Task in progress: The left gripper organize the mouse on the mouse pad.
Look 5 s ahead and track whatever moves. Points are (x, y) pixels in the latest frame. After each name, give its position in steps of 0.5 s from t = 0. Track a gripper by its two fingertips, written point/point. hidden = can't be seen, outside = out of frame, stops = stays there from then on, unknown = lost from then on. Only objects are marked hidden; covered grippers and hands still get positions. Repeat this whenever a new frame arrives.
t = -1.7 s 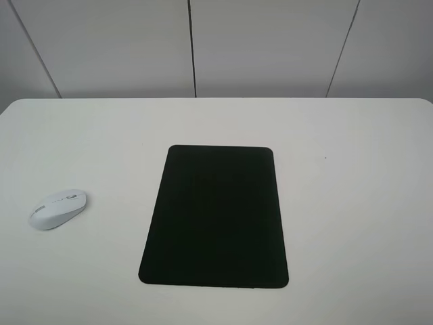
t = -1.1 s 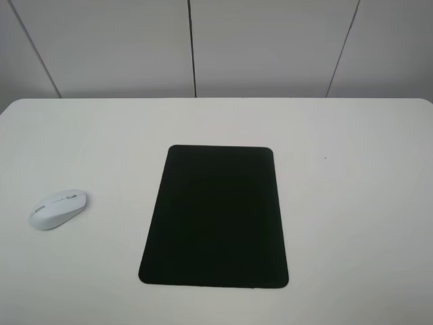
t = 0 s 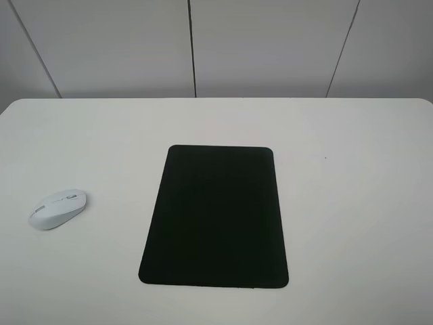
black robot gripper: outside outside outside outside outside (9, 196)/(31, 222) (21, 196)/(43, 222) (39, 196)/(61, 222) (43, 203)/(64, 230) (45, 204)/(66, 230) (47, 204)/(68, 229)

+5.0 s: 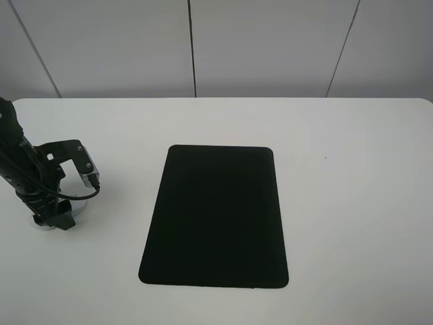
white computer mouse: (58, 209) (58, 210) (58, 211) (61, 197) (64, 179) (134, 171) (191, 166) (204, 174) (216, 181) stops
black robot gripper: (47, 204)/(68, 229) (50, 205)/(67, 227) (53, 206)/(67, 225) (52, 192)/(75, 207) (51, 173)/(85, 183) (119, 168)/(153, 174) (174, 165)/(207, 169) (187, 173)/(220, 176) (200, 181)/(233, 183) stops

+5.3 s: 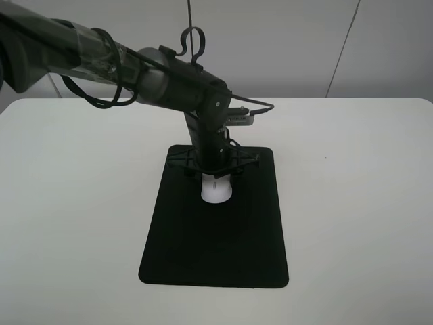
black robot gripper: (200, 185)/(233, 186) (196, 185)/(237, 187) (193, 173)/(238, 175) (190, 142)/(235, 145) (173, 106)/(220, 115) (89, 99)/(139, 107) outside outside outside outside outside

